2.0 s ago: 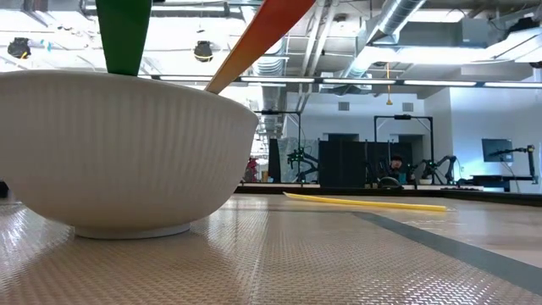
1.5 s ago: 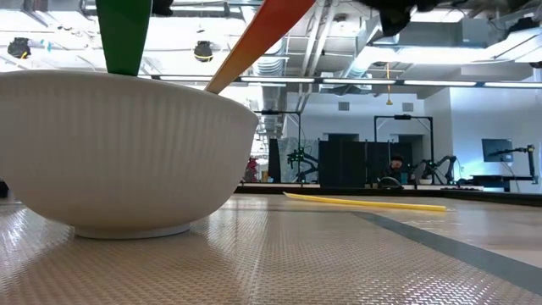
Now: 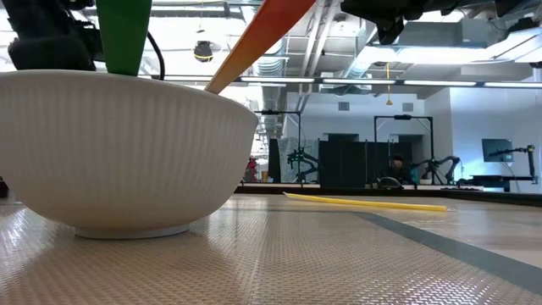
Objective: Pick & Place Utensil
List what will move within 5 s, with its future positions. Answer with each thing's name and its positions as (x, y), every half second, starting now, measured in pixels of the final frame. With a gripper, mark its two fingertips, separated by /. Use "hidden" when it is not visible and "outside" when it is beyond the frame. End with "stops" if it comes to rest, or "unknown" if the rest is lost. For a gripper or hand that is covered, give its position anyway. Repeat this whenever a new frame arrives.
yellow plastic knife: (365, 202) (365, 202) (365, 202) (365, 202) (365, 202) (365, 202) (365, 202) (365, 202) (364, 202) (363, 202) (326, 141)
robot's left gripper: (96, 135)/(96, 135) (98, 109)/(98, 109) (38, 100)/(38, 100) (23, 102)/(17, 97) (34, 104)/(20, 92) (36, 93)/(19, 76) (72, 25)/outside (96, 17)/outside stops
robot's right gripper: outside/(340, 4) outside/(340, 4) outside/(340, 4) outside/(340, 4) outside/(340, 4) outside/(340, 5) (325, 23)/(324, 29) (312, 127)/(316, 130) (291, 170)/(295, 172) (294, 201)/(298, 201) (282, 171)/(283, 171)

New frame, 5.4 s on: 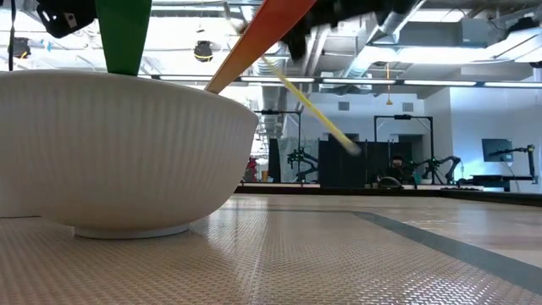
yellow plastic knife: (295, 89) (270, 37) hidden (86, 24) (62, 70) (55, 95) (61, 101) stops
robot's left gripper: (115, 18)/(110, 0) (127, 4)/outside (142, 0)/outside (142, 2)/outside (142, 3)/outside (142, 3)/outside (141, 1)/outside outside (111, 9)/outside (124, 15)/(117, 7) (141, 29)/(136, 23)
robot's right gripper: (238, 39)/(238, 40) outside outside outside outside outside outside outside outside outside (358, 17)/(355, 23)

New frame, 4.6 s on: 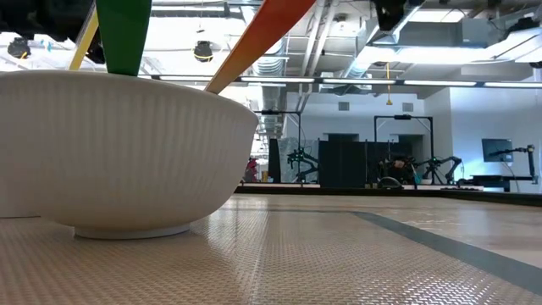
robot's left gripper: (130, 20)/(123, 12) (143, 34)/(138, 28) (124, 8)/(118, 1) (128, 39)/(122, 34) (129, 38)/(123, 32) (136, 45)/(132, 40) stops
robot's right gripper: outside (358, 20)/(356, 26) (376, 12)/(370, 19) (410, 23)/(403, 30) (440, 21)/(432, 27) (419, 59)/(416, 65) (414, 84)/(413, 88) stops

